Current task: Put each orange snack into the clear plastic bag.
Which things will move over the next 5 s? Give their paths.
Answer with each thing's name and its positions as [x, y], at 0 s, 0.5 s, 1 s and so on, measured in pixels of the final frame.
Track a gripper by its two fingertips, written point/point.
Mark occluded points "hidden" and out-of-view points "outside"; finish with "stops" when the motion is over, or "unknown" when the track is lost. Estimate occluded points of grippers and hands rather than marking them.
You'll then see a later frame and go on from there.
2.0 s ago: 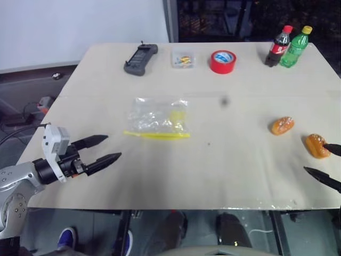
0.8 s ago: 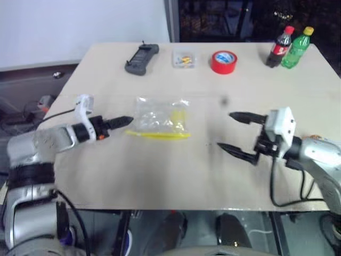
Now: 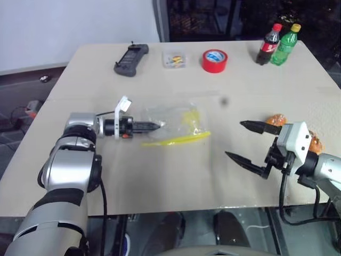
clear plastic bag with yellow zipper: [175, 124] [176, 126] [184, 122] [194, 116] [198, 114] [188, 112] [189, 109] [186, 107] [183, 104] [180, 100] [186, 95]
left gripper: [159, 127]/[161, 126] [157, 130]/[159, 129] [165, 126]/[167, 125] [176, 119]/[179, 118] [184, 111]/[186, 111] [178, 111]/[180, 111] [175, 115]/[177, 114] [172, 119]/[175, 117] [171, 113]/[176, 112] [172, 111]/[177, 109] [166, 104]/[168, 106]
right gripper: [240, 123]/[225, 152] [249, 118]/[235, 149] [245, 118]/[230, 145] [239, 118]/[224, 143] [222, 116]/[209, 138] [210, 113]/[212, 118] [210, 104]/[212, 107] [208, 100]/[210, 103] [206, 99]/[207, 102] [204, 97]/[205, 100] [220, 101]/[214, 110]

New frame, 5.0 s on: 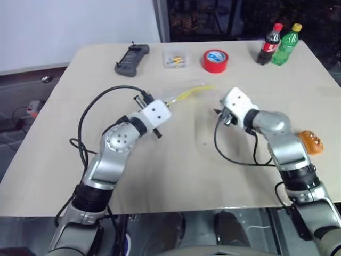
clear plastic bag with yellow zipper: [186, 95] [184, 97] [182, 101] [180, 109] [180, 106] [183, 99] [184, 98] [185, 98] [189, 103] [188, 115] [185, 115]
orange bread roll: hidden [273, 122] [271, 121] [265, 119] [268, 120] [271, 121] [272, 121] [270, 117] [209, 108] [193, 116] [194, 114]
orange bread roll: [310, 142] [307, 140] [305, 139] [300, 136] [303, 137] stops
left gripper: [166, 104]/[168, 106] [169, 107]/[171, 109] [173, 112]/[175, 114] [175, 119]/[176, 122] [170, 114]/[172, 117] [168, 111]/[170, 114] [169, 112]/[172, 114] [170, 112]/[173, 114] [174, 113]/[176, 116] [178, 127]/[179, 130] [174, 127]/[176, 130]
right gripper: [220, 101]/[214, 110] [188, 100]/[186, 102] [187, 106]/[186, 109] [190, 102]/[190, 107] [193, 100]/[192, 122] [248, 117]/[270, 117] [262, 122]/[283, 120] [261, 118]/[278, 116] [218, 108]/[207, 112] [202, 114]/[194, 121] [208, 107]/[194, 120]

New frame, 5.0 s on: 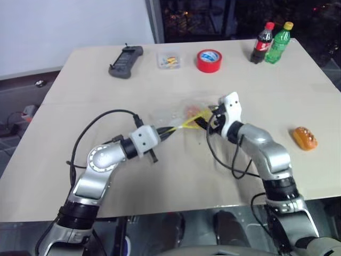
clear plastic bag with yellow zipper: [185, 115] [192, 114] [190, 116] [190, 116] [187, 119] [189, 124] [198, 126] [204, 121] stops
orange bread roll: [194, 114] [199, 115] [197, 116] [196, 116] [195, 118] [193, 121] [196, 126] stops
orange bread roll: [305, 138] hidden [309, 141] [244, 119] [207, 129] [203, 126] [208, 128] [206, 128] [208, 129] [209, 127] [207, 128]
left gripper: [174, 127]/[176, 130] [174, 125]/[175, 127] [175, 124]/[177, 126] [175, 125]/[176, 128] [175, 129]/[176, 132] [173, 132]/[175, 135] [168, 127]/[171, 130] [174, 118]/[176, 121] [180, 116]/[181, 119] [181, 114]/[183, 117] [178, 115]/[180, 118]
right gripper: [208, 107]/[194, 120] [298, 118]/[274, 129] [313, 135]/[296, 144] [250, 114]/[235, 124] [212, 124]/[199, 134] [206, 120]/[192, 134] [206, 118]/[193, 143] [202, 112]/[189, 133] [204, 110]/[193, 136] [227, 103]/[217, 127] [236, 106]/[232, 120]

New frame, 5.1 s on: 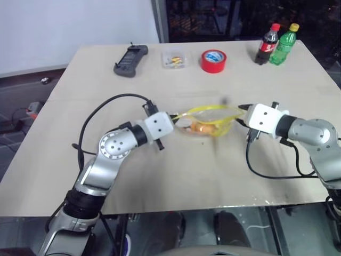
clear plastic bag with yellow zipper: [207, 121] [207, 121] [207, 121] [204, 105] [192, 90] [200, 104] [202, 111] [199, 116] [200, 110] [204, 94] [207, 118]
orange bread roll: [194, 127] [195, 127] [195, 127] [188, 118] [171, 95] [177, 113] [177, 118] [175, 118] [176, 114] [184, 100] [190, 113]
orange bread roll: [206, 129] [207, 129] [207, 129] [206, 117] [186, 95] [198, 116] [197, 124] [193, 127] [195, 122] [206, 101] [212, 115]
left gripper: [177, 115]/[179, 118] [177, 116]/[179, 119] [177, 117]/[178, 119] [172, 94]/[175, 97] [168, 80]/[172, 83] [170, 85]/[174, 87] [172, 90]/[176, 92] [174, 94]/[177, 98] [173, 89]/[177, 92] [174, 78]/[178, 81] [184, 122]/[185, 125]
right gripper: [238, 106]/[235, 118] [240, 110]/[237, 119] [239, 111]/[238, 115] [238, 86]/[236, 90] [256, 89]/[255, 91] [247, 100]/[239, 112] [245, 106]/[235, 122] [235, 111]/[227, 125] [233, 103]/[228, 110] [239, 81]/[237, 86] [232, 124]/[229, 135]

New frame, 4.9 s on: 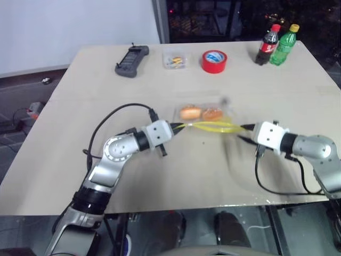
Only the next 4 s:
clear plastic bag with yellow zipper: [207, 118] [207, 116] [208, 115] [208, 115] [208, 114] [207, 114] [208, 117] [209, 121] [210, 126]
left gripper: [183, 123]/[185, 126] [187, 119]/[188, 123] [189, 118]/[189, 123] [189, 118]/[189, 123] [189, 119]/[189, 123] [188, 120]/[188, 125] [187, 122]/[188, 129] [186, 124]/[188, 134] [183, 127]/[189, 146]
right gripper: [240, 126]/[237, 135] [198, 114]/[194, 131] [190, 117]/[190, 124] [191, 119]/[191, 123] [196, 118]/[197, 122] [217, 116]/[218, 121] [227, 123]/[227, 129] [237, 129]/[236, 137] [246, 134]/[241, 151]

